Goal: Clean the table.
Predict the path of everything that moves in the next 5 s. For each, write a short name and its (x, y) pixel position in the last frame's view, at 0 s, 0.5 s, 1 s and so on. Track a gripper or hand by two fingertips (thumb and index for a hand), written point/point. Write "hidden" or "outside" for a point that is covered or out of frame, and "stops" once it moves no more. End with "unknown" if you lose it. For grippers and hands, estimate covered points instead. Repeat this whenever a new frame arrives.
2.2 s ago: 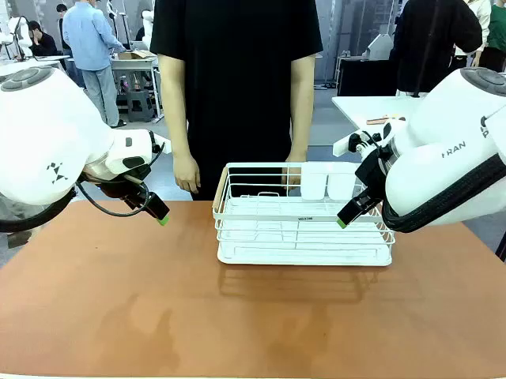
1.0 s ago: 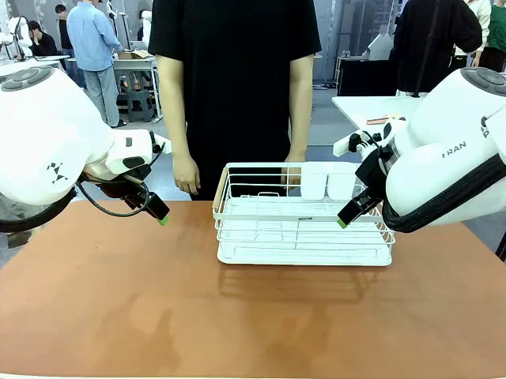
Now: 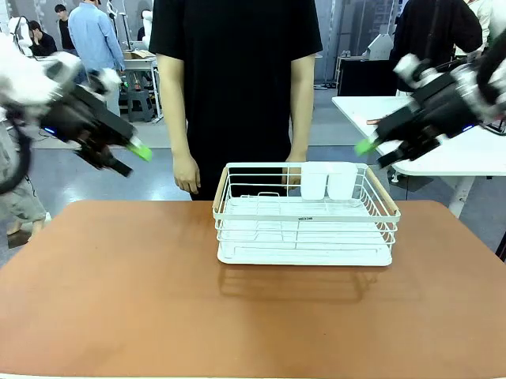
pink-handled lint roller: (388, 120) (388, 120) (388, 120) (388, 120) (388, 120) (389, 120) (390, 120) (368, 94) (224, 118) (199, 130) (115, 143)
hand on the left: (199, 186)/(196, 193) (200, 187)/(197, 194) (197, 188)/(195, 195) (198, 193)/(194, 200) (215, 194)/(210, 202) (245, 181)/(239, 189) (271, 164)/(266, 172) (257, 149)/(251, 156) (207, 108)/(205, 119) (210, 122)/(206, 132) (103, 137)/(97, 152)
hand on the right: (283, 183)/(288, 190) (283, 183)/(288, 190) (280, 182)/(285, 188) (283, 171)/(288, 176) (312, 142)/(318, 146) (352, 120)/(364, 121) (369, 120)/(389, 118) (356, 94)/(354, 104) (236, 105)/(236, 114) (213, 111)/(209, 120) (310, 173)/(314, 182)
robot's left gripper: (157, 169)/(137, 180) (22, 88)/(35, 132) outside outside outside stops
robot's right gripper: (371, 168)/(349, 158) (471, 146)/(476, 104) outside stops

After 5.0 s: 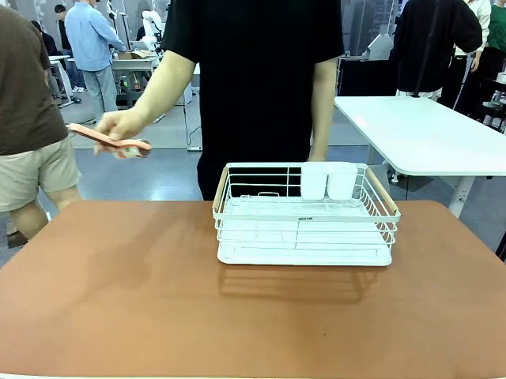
pink-handled lint roller: (115, 143) (96, 135) (92, 135) (86, 138) (80, 141) (76, 141) (77, 142) (76, 143) (74, 143) (74, 147) (74, 152)
hand on the left: (103, 137)/(97, 152) (94, 129)/(78, 140) (91, 129)/(74, 140) (85, 132)/(68, 144) (78, 136)/(61, 148) (76, 136)/(57, 148) (77, 137)/(58, 149) (76, 138)/(58, 149) (74, 138)/(56, 148) (73, 140)/(55, 149) (73, 143)/(54, 149)
hand on the right: (310, 173)/(314, 182) (324, 172)/(327, 183) (323, 176)/(327, 187) (310, 184)/(314, 192) (296, 190)/(301, 196) (299, 188)/(304, 195) (302, 187)/(306, 194) stops
robot's left gripper: outside outside outside outside outside (39, 85)/(12, 123) (54, 114)/(22, 147) (57, 119)/(28, 153) (61, 126)/(33, 160) (60, 138)/(49, 153) (61, 141)/(56, 147)

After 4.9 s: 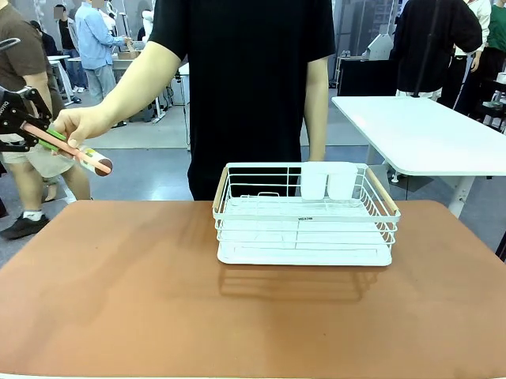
white wire dish rack: (305, 215) (305, 215) (305, 215) (305, 215) (305, 215) (305, 215) (290, 192) (271, 163) (251, 134) (245, 125) (241, 117)
hand on the left: (72, 144)/(55, 152) (78, 138)/(52, 134) (179, 165)/(176, 177) (194, 189)/(191, 196) (210, 193)/(202, 203) (225, 192)/(212, 206) (219, 173)/(206, 187) (207, 150)/(196, 162) (195, 127)/(187, 137) (193, 119)/(186, 129) (192, 113)/(186, 123)
hand on the right: (304, 186)/(308, 193) (303, 186)/(308, 193) (301, 186)/(306, 193) (297, 189)/(301, 195) (325, 190)/(334, 197) (361, 190)/(375, 199) (353, 173)/(367, 183) (334, 151)/(345, 163) (315, 129)/(324, 144) (301, 122)/(310, 135) (292, 116)/(300, 128)

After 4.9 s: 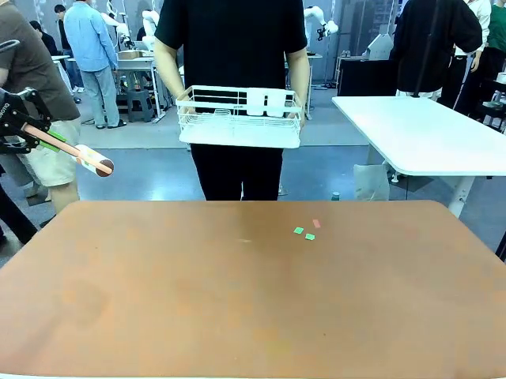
white wire dish rack: (240, 117) (247, 117) (254, 117) (256, 117) (251, 118) (250, 119) (251, 121) (251, 122) stops
pink-handled lint roller: (75, 153) (92, 157) (110, 162) (129, 170) (151, 184) (168, 194) (214, 206) (236, 213) (236, 216) (257, 217) (275, 217)
hand on the left: (191, 113)/(185, 123) (198, 113)/(192, 122) (206, 114)/(198, 121) (208, 114)/(200, 121) (202, 114)/(194, 122) (201, 116)/(193, 124) stops
hand on the right: (290, 116)/(299, 128) (297, 116)/(306, 126) (304, 115)/(313, 125) (307, 116)/(316, 125) (303, 117)/(312, 126) (302, 118)/(311, 127) (301, 120)/(311, 128) stops
robot's left gripper: (62, 141)/(57, 149) (62, 141)/(57, 149) (73, 137)/(66, 144) (136, 167)/(129, 170) (147, 170)/(141, 173) (153, 177)/(147, 181) (202, 192)/(196, 195) (229, 200)/(223, 203) (229, 204)/(223, 207) (236, 204)/(230, 208) (285, 207)/(279, 210)

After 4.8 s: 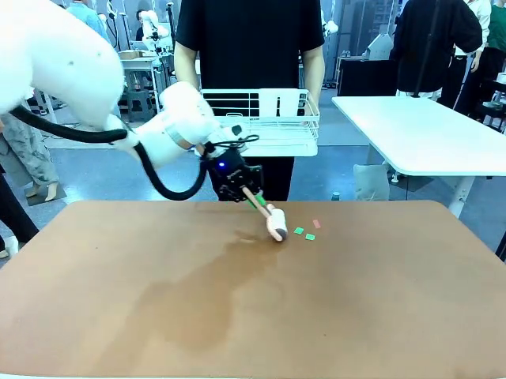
white wire dish rack: (255, 123) (253, 123) (251, 123) (250, 123) (248, 123) (248, 124) (246, 124) (237, 125) (227, 126) (222, 127) (222, 132)
pink-handled lint roller: (269, 217) (285, 218) (302, 218) (318, 218) (334, 219) (226, 182) (58, 165) (18, 202) (2, 212) stops
green paper scrap: (299, 231) (309, 228) (319, 226) (329, 224) (339, 222) hidden hidden hidden hidden hidden hidden
green paper scrap: (310, 237) (319, 234) (328, 231) (338, 229) (347, 226) (234, 195) hidden hidden hidden hidden hidden
pink paper scrap: (316, 223) (323, 221) (330, 219) (336, 217) (343, 215) hidden hidden hidden hidden hidden hidden
hand on the left: (204, 118)/(196, 126) (202, 118)/(194, 126) (200, 117)/(193, 126) (199, 116)/(191, 126) (197, 115)/(190, 126) (197, 115)/(190, 126) (195, 115)/(187, 126) (187, 117)/(179, 127) (178, 118)/(170, 129) (173, 120)/(165, 130) (172, 125)/(163, 134)
hand on the right: (305, 122)/(314, 130) (304, 121)/(312, 129) (302, 120)/(310, 129) (300, 119)/(308, 128) (299, 118)/(306, 128) (299, 118)/(307, 128) (297, 118)/(305, 128) (289, 119)/(298, 129) (280, 119)/(289, 130) (276, 120)/(285, 130) (278, 126)/(287, 136)
robot's left gripper: (260, 205)/(254, 208) (318, 210)/(312, 213) (324, 210)/(318, 213) (324, 210)/(318, 213) (326, 206)/(320, 210) (244, 174)/(237, 176) (70, 144)/(62, 145) outside outside stops

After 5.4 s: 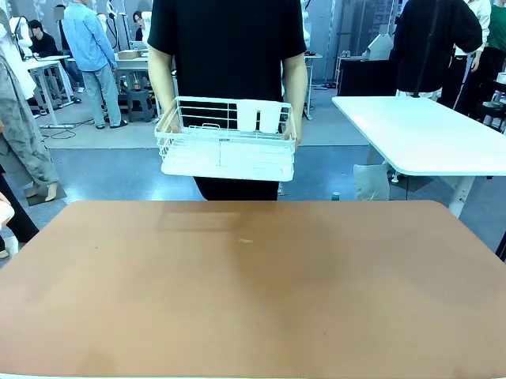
white wire dish rack: (226, 140) (233, 149) (241, 181) (245, 211) (245, 219) stops
pink-handled lint roller: (2, 211) (2, 211) (2, 211) (2, 211) (2, 211) (2, 211) (17, 209) (42, 207) (69, 205) (88, 215) (103, 223)
green paper scrap: hidden hidden hidden hidden hidden hidden hidden hidden (70, 215) (88, 222) (103, 228)
green paper scrap: hidden hidden hidden hidden hidden hidden hidden hidden (81, 227) (100, 232) (115, 236)
hand on the left: (176, 131)/(164, 141) (180, 140)/(165, 146) (175, 165)/(159, 169) (169, 186)/(153, 190) (175, 181)/(163, 186) (196, 180)/(191, 187) (205, 181)/(200, 189) (199, 177)/(195, 185) (196, 174)/(192, 182) (204, 174)/(200, 183) (210, 174)/(206, 183)
hand on the right: (285, 137)/(296, 147) (294, 147)/(306, 153) (309, 172)/(322, 184) (325, 193)/(337, 213) (323, 186)/(331, 199) (313, 181)/(318, 189) (300, 179)/(304, 188) (284, 173)/(289, 182) (272, 168)/(277, 177) (279, 168)/(284, 177) (285, 168)/(290, 177)
robot's left gripper: outside outside outside outside outside outside outside outside (57, 190)/(49, 196) (89, 199)/(83, 205) (96, 211)/(92, 217)

